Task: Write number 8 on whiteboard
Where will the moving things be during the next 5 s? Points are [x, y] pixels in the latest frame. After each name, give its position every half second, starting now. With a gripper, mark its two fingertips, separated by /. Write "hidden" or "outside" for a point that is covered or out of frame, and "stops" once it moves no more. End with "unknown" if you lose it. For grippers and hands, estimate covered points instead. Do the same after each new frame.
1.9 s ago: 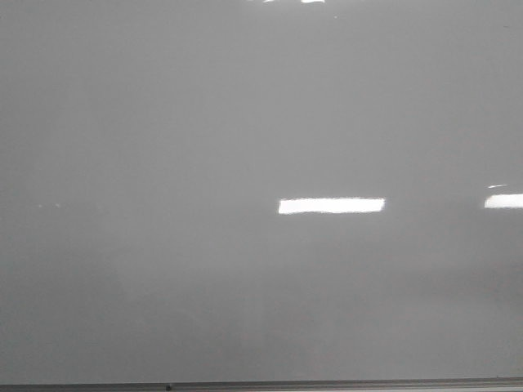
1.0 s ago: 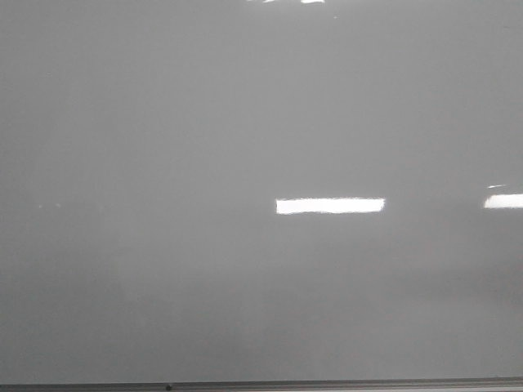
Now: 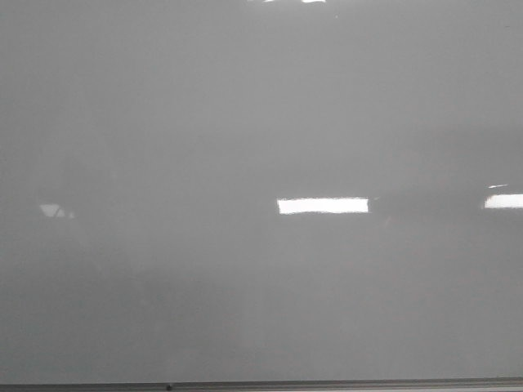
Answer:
whiteboard marker with taped red piece: hidden hidden hidden hidden hidden hidden hidden [9, 91] [71, 90] [80, 100] [76, 110]
robot's left gripper: outside outside outside outside outside outside outside [12, 193]/[22, 197] [112, 206]/[115, 221] [125, 237]/[127, 258] [123, 242]/[124, 262]
robot's right gripper: outside outside outside outside outside outside outside outside [454, 31]/[451, 28] outside [73, 18]/[100, 23]

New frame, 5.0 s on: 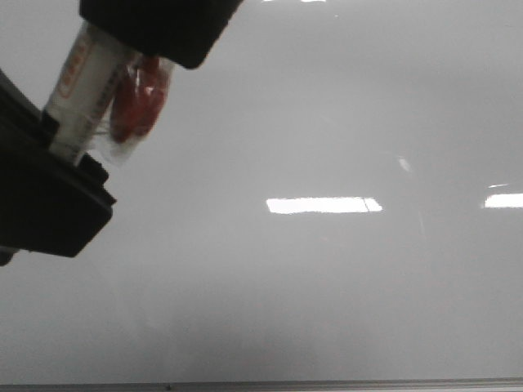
whiteboard marker with taped red piece: [75, 109] [134, 127] [397, 147] [299, 73] [220, 91] [250, 142] [265, 153] [250, 133] [232, 114] [205, 94] [142, 95]
robot's left gripper: [123, 241]/[124, 262] [123, 191]/[137, 283] outside outside outside outside outside outside outside outside outside
robot's right gripper: [73, 18]/[100, 23] [141, 37]/[158, 40] [434, 105]/[443, 102] [328, 50]/[343, 55] [241, 66]/[255, 72] [245, 129]/[259, 133] [282, 203]/[296, 205] [205, 163]/[220, 167] [271, 92]/[284, 98] [245, 54]/[258, 60] [216, 10]/[227, 13]

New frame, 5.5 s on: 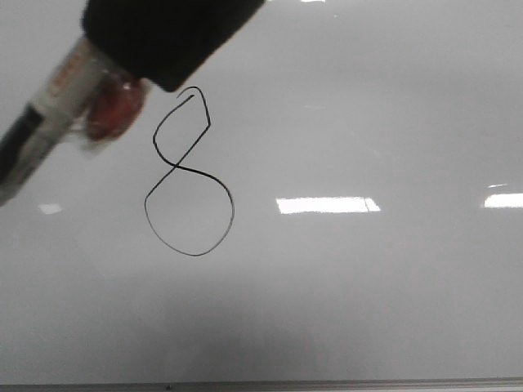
whiteboard marker with taped red piece: [62, 108] [40, 97] [19, 86] [2, 78] hidden hidden hidden hidden hidden hidden hidden
robot's right gripper: [79, 47]/[93, 43] outside outside outside outside outside outside outside stops

